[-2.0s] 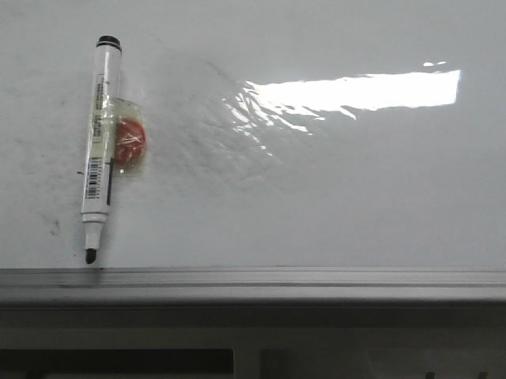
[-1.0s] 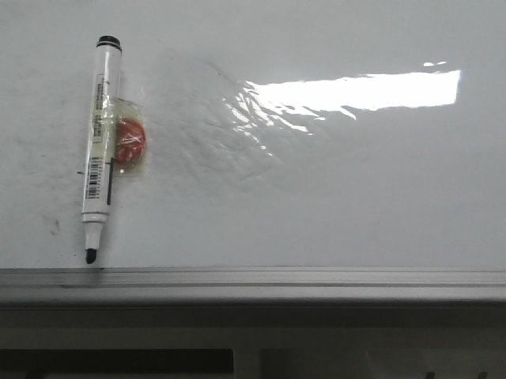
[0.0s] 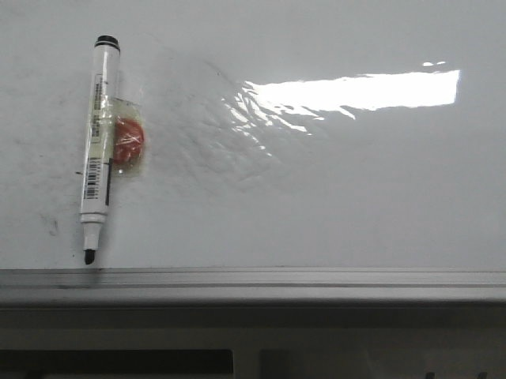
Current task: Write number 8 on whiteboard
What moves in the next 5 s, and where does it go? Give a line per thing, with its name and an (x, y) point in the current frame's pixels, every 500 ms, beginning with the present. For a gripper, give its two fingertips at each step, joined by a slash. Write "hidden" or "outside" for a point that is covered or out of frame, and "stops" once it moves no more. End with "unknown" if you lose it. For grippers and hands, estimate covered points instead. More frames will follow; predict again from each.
white marker with taped red magnet: (104, 144) (104, 144) (104, 144) (104, 144) (104, 144) (104, 144) (107, 145) (136, 145) (202, 148) (225, 170) (240, 171)
left gripper: outside outside outside outside outside (84, 147)/(68, 147) (123, 175)/(89, 170) (138, 192)/(116, 182) (188, 214)/(168, 185) (202, 235)/(183, 193) (204, 239)/(188, 188)
right gripper: outside outside outside outside outside outside outside outside (429, 114)/(438, 99) (236, 129)/(227, 102) (246, 136)/(237, 109)

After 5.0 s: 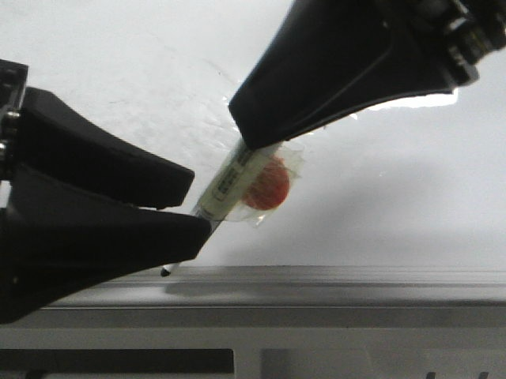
white marker with taped red magnet: (240, 171) (248, 21) (263, 2) (275, 32) (263, 12) (215, 43) (172, 78) (157, 91) (124, 106) (83, 124) (65, 133)
left gripper: (204, 239)/(188, 188) (32, 55)/(16, 32) (18, 65)/(2, 43) (19, 67)/(2, 45) (19, 68)/(2, 46) (76, 107)/(55, 74) (129, 156)/(104, 118) (142, 170)/(120, 138) (116, 162)/(97, 147) (84, 161)/(63, 160) (73, 161)/(43, 171)
right gripper: (246, 136)/(237, 109) outside outside (310, 8)/(278, 2) outside (236, 14)/(195, 6) (211, 30)/(168, 21) (195, 42)/(145, 29) (204, 42)/(122, 24) (211, 42)/(111, 21) (212, 43)/(112, 22)

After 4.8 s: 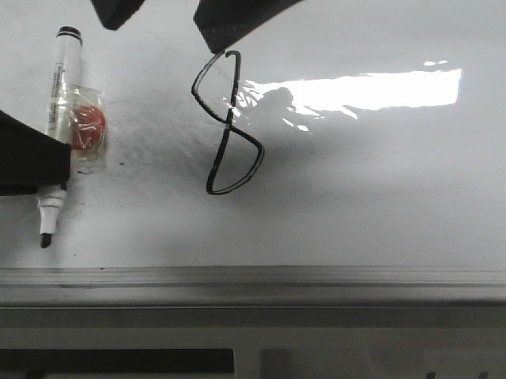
left gripper: (69, 163)/(46, 167) (79, 158)/(39, 176) (46, 137)/(17, 157) outside outside outside outside outside outside outside outside

